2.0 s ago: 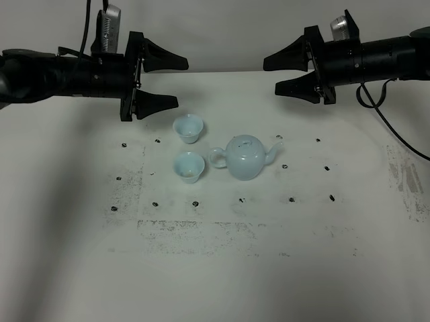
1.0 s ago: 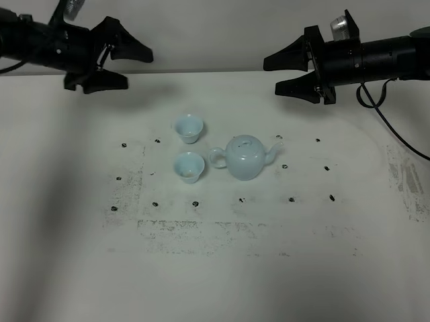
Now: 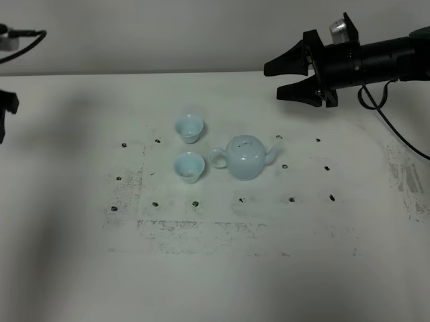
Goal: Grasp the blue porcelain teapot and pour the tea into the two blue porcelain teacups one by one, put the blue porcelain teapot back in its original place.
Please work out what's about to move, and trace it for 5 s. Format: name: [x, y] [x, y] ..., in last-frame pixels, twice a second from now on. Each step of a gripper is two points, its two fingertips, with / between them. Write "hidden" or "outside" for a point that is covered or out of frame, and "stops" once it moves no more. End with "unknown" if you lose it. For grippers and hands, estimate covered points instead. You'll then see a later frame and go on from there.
right gripper: [264, 70]/[277, 93] [264, 70]/[277, 93] [264, 68]/[277, 92] [264, 67]/[276, 91] [252, 76]/[271, 91] [233, 90]/[262, 91] [234, 98]/[268, 94] [192, 123]/[227, 123] [174, 138]/[209, 139] [172, 145]/[207, 145] [180, 148]/[215, 147]

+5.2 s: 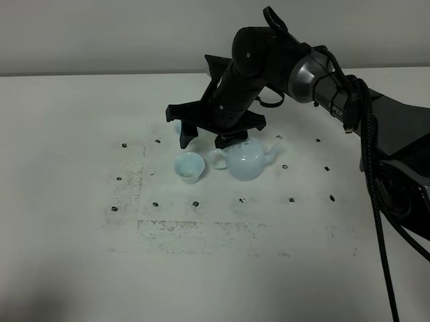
right gripper: [183, 148]/[218, 148] [185, 155]/[220, 153] [187, 161]/[222, 158] [183, 147]/[217, 145] [174, 130]/[211, 125] [166, 138]/[206, 132] [165, 166]/[201, 162] [174, 173]/[210, 168] [187, 188]/[222, 182] [194, 197]/[230, 190] [192, 194]/[228, 185]

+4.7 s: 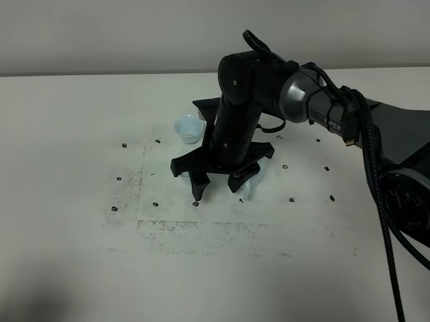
right gripper: [198, 200]/[233, 192] [188, 189]/[224, 180] [201, 138]/[240, 127] [249, 170]/[290, 158] [235, 182]/[273, 175] [227, 186]/[265, 181] [228, 190]/[266, 186] [234, 194]/[271, 190] [232, 194]/[269, 191] [236, 193]/[262, 192] [243, 191]/[261, 189]

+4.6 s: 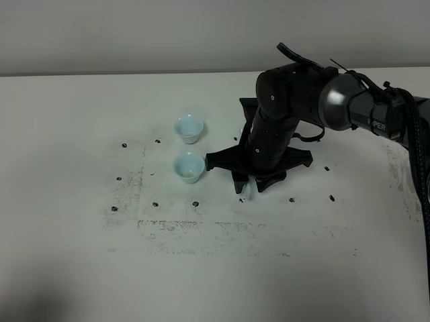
blue porcelain teapot: [245, 165] [247, 164] [248, 163] [252, 155] [247, 133] [226, 111] [222, 105] [223, 102] [224, 100] [222, 96] [222, 90]
right gripper: [239, 193]/[260, 192] [244, 190]/[261, 188] [250, 186]/[262, 184] [256, 177]/[265, 175] [259, 159]/[266, 156] [252, 134]/[258, 130] [251, 123]/[256, 119] [253, 116]/[256, 111] [254, 109]/[255, 104] [253, 101]/[254, 96] [251, 93]/[252, 87]

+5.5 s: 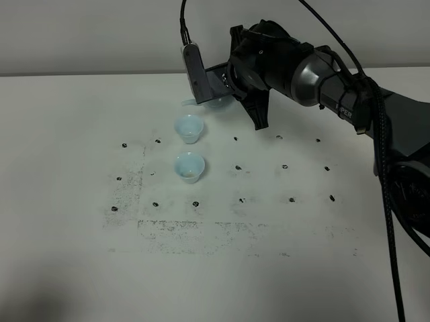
right gripper: [249, 88]/[249, 82] [247, 89]/[247, 84] [243, 85]/[242, 79] [244, 82]/[244, 77] [244, 81]/[243, 76] [242, 81]/[241, 76] [241, 78]/[240, 73] [241, 77]/[240, 71] [241, 75]/[240, 70] stops

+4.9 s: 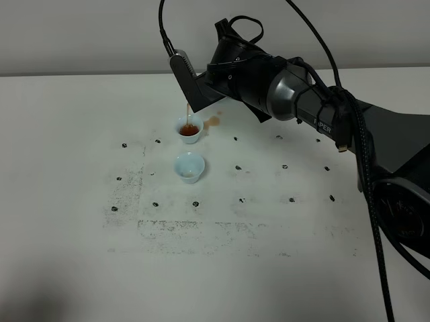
blue porcelain teapot: [214, 83] [214, 83] [213, 84] [211, 85] [212, 89] [216, 91] [233, 84] [238, 99] [243, 116] [253, 120] [263, 124]
right gripper: [241, 72]/[240, 67] [241, 72]/[240, 66] [239, 72]/[238, 67] [238, 73]/[236, 68] [240, 82]/[239, 76] [246, 91]/[246, 86] [264, 95]/[268, 91] [267, 114]/[272, 110] [271, 132]/[275, 128] [284, 137]/[289, 132] [298, 141]/[304, 137]

